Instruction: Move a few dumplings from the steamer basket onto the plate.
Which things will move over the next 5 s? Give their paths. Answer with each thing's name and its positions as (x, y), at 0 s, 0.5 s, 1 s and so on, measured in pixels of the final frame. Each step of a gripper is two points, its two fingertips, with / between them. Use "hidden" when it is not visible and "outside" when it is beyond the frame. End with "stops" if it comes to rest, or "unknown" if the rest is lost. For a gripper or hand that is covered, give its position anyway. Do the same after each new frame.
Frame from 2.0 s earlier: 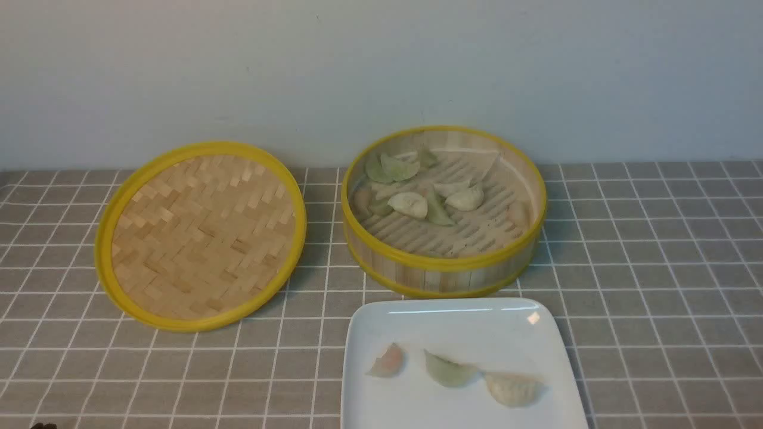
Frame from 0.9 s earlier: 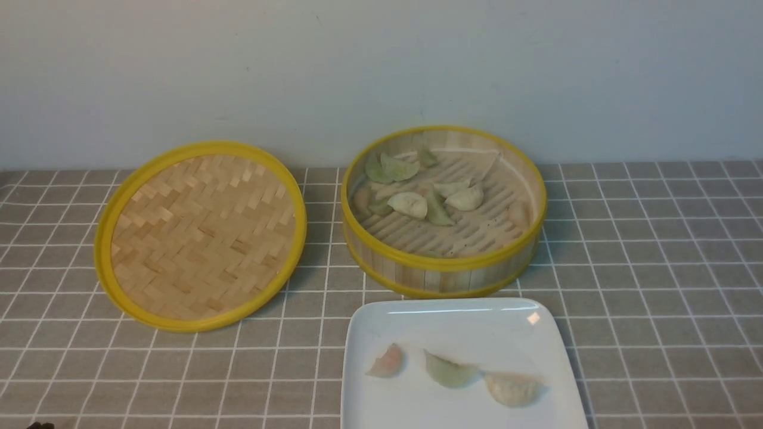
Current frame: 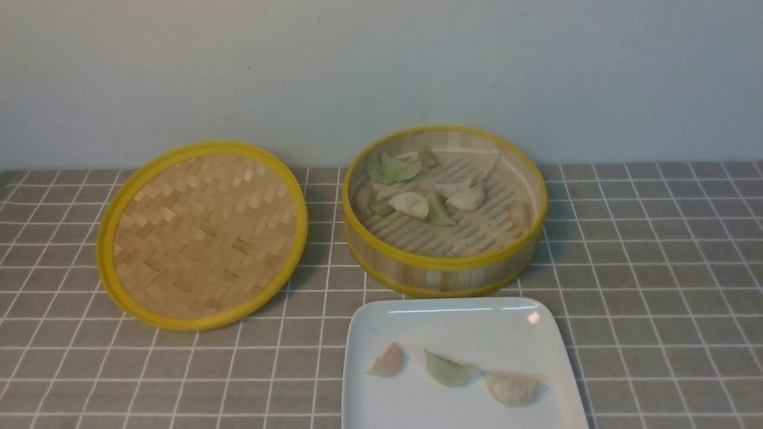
white dumpling: (409, 204) (409, 204) (409, 204) (409, 204) (416, 207) hidden hidden hidden hidden (397, 409) (397, 409)
robot's left gripper: outside (204, 259)/(204, 259) (328, 208)/(328, 208) (393, 172)/(395, 173) (409, 188)/(432, 205) (415, 210)/(433, 227) (423, 167)/(434, 175) (399, 270)/(413, 279) (407, 363)/(433, 386) (341, 213)/(342, 213) (224, 230)/(224, 230)
robot's right gripper: outside outside (755, 218)/(756, 218) (718, 219)/(719, 220) (707, 240)/(709, 241) (707, 240)/(709, 241) (707, 244)/(708, 244) (706, 241)/(707, 241) (697, 204)/(699, 204) (550, 128)/(556, 128) (470, 178)/(507, 172)

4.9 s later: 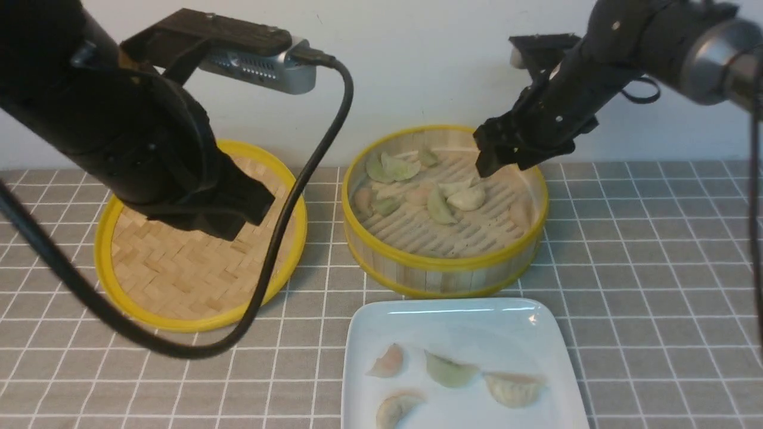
white dumpling: (465, 198) (465, 198) (472, 203) (521, 210) (472, 346) (464, 341) stops
robot's left gripper: (232, 227)/(232, 227) (217, 228)/(217, 228) (217, 228)/(217, 228) (217, 228)/(217, 228) (225, 229)/(225, 229) (245, 226)/(245, 226) (255, 220)/(255, 220) (207, 242)/(207, 242) (160, 315)/(160, 315) (71, 286)/(71, 286) outside
robot's right gripper: (485, 168)/(517, 164) (459, 200)/(498, 192) (461, 202)/(489, 194) (501, 206)/(536, 201) (464, 330)/(508, 318) (593, 216)/(598, 214) outside outside stops

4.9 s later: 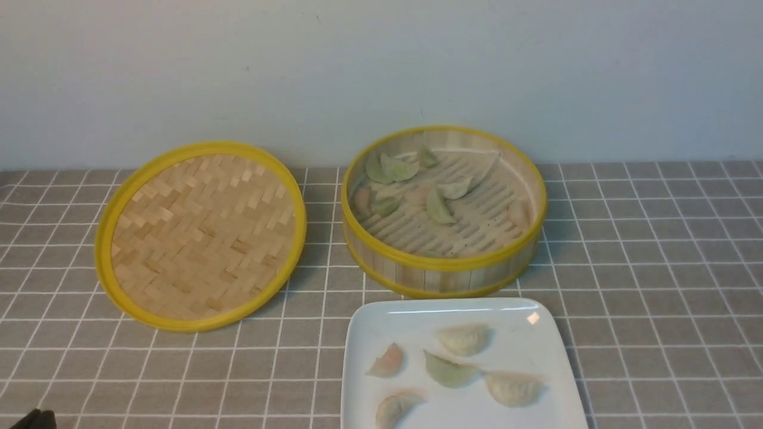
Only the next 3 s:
robot's left gripper: (50, 420)/(50, 420) outside stops

